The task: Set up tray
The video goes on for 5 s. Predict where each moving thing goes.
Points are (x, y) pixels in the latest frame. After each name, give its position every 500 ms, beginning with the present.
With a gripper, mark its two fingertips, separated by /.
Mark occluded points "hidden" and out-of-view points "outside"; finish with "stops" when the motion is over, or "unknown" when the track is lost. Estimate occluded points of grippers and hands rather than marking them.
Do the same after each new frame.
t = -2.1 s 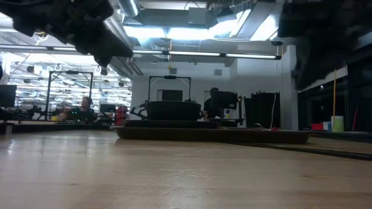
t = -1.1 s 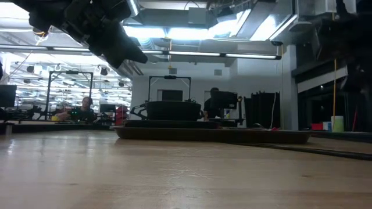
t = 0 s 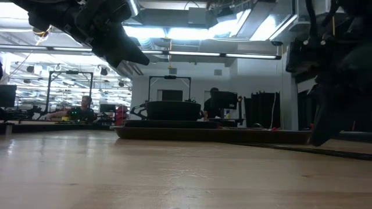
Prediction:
long metal tongs: (311, 150) (311, 151) (314, 153) (314, 153) (317, 154) stops
robot's left gripper: (149, 63)/(149, 63) (149, 63)/(149, 63) (149, 63)/(149, 63) (149, 63)/(149, 63) (149, 63)/(149, 63) (149, 63)/(149, 63) (157, 56)/(157, 56) (187, 59)/(187, 59) (201, 86)/(201, 86) (208, 76)/(208, 76) (208, 75)/(208, 75)
robot's right gripper: (314, 145)/(314, 145) (318, 152)/(318, 152) (329, 153)/(329, 153) (356, 158)/(356, 158) outside outside outside outside outside outside outside

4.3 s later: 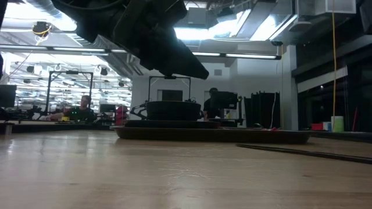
long metal tongs: (319, 154) (319, 153) (319, 151) (316, 151) (313, 151) (311, 152) stops
robot's left gripper: (208, 76)/(208, 76) (208, 75)/(208, 75) (208, 75)/(208, 75) (209, 74)/(209, 74) (220, 56)/(221, 51) (244, 89)/(245, 87) (243, 102)/(245, 103) (242, 109)/(243, 112) (236, 122)/(239, 127) (228, 133)/(230, 141) (227, 137)/(229, 143)

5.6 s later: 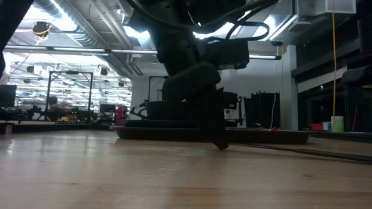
long metal tongs: (309, 152) (309, 152) (309, 152) (309, 152) (309, 152) (309, 151) (305, 148) (295, 138) (283, 124) (271, 111) (265, 104)
robot's left gripper: (223, 140)/(225, 146) (223, 149)/(223, 155) (222, 151)/(222, 155) (222, 152)/(221, 155) (222, 153)/(221, 156) (223, 152)/(221, 155) (223, 145)/(222, 147) (217, 120)/(215, 121) (214, 98)/(213, 99) (208, 96)/(207, 98) (206, 96)/(205, 99)
robot's right gripper: outside outside outside outside outside outside outside outside (344, 59)/(342, 59) (306, 69)/(305, 69) (301, 69)/(293, 65)

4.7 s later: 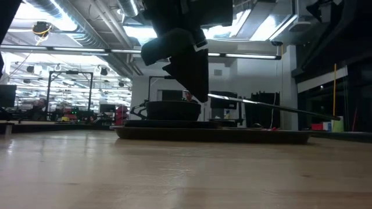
robot's left gripper: (206, 96)/(205, 99) (205, 96)/(204, 99) (205, 94)/(205, 96) (205, 94)/(205, 96) (205, 94)/(205, 96) (205, 93)/(205, 96) (205, 93)/(205, 96) (205, 94)/(205, 96) (205, 93)/(205, 96) (206, 91)/(204, 96) (189, 74)/(184, 78)
robot's right gripper: (307, 72)/(305, 71) (294, 73)/(287, 68) (272, 88)/(268, 83) (272, 94)/(267, 87) (272, 108)/(267, 100) (259, 112)/(256, 106) (257, 113)/(253, 107) (254, 111)/(253, 108) (254, 112)/(253, 110) (255, 113)/(254, 112) (256, 114)/(255, 113)

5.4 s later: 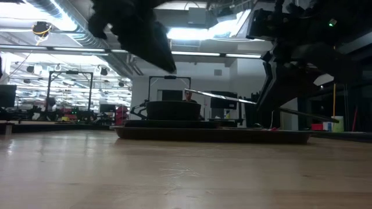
long metal tongs: (263, 105) (255, 98) (250, 80) (254, 78) (253, 81) (252, 85) (252, 89) (256, 95) (259, 102) (259, 114) (257, 126)
robot's left gripper: (176, 73)/(174, 74) (163, 50)/(162, 50) (163, 56)/(162, 55) (162, 56)/(162, 55) (163, 43)/(162, 42) (156, 44)/(156, 44) (129, 47)/(129, 46) (125, 50)/(124, 50) stops
robot's right gripper: (258, 114)/(257, 112) (248, 107)/(247, 106) (240, 84)/(241, 84) (241, 78)/(243, 78) (241, 79)/(243, 79) (241, 80)/(244, 80) (239, 89)/(242, 89) (243, 97)/(246, 97) (251, 103)/(254, 104) (252, 119)/(256, 119) (250, 126)/(253, 127)

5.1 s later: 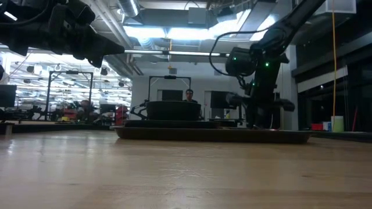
robot's left gripper: (125, 50)/(124, 50) (125, 50)/(124, 50) (125, 50)/(124, 50) (125, 50)/(124, 50) (125, 50)/(124, 50) (125, 44)/(124, 44) (111, 47)/(111, 47) (103, 53)/(103, 53) stops
robot's right gripper: (251, 129)/(254, 129) (251, 132)/(255, 132) (251, 132)/(255, 132) (251, 132)/(256, 133) (253, 122)/(257, 122) (256, 99)/(256, 99) (253, 101)/(253, 101) (263, 90)/(263, 90) (268, 75)/(268, 75) (284, 58)/(284, 58) (308, 46)/(308, 46)

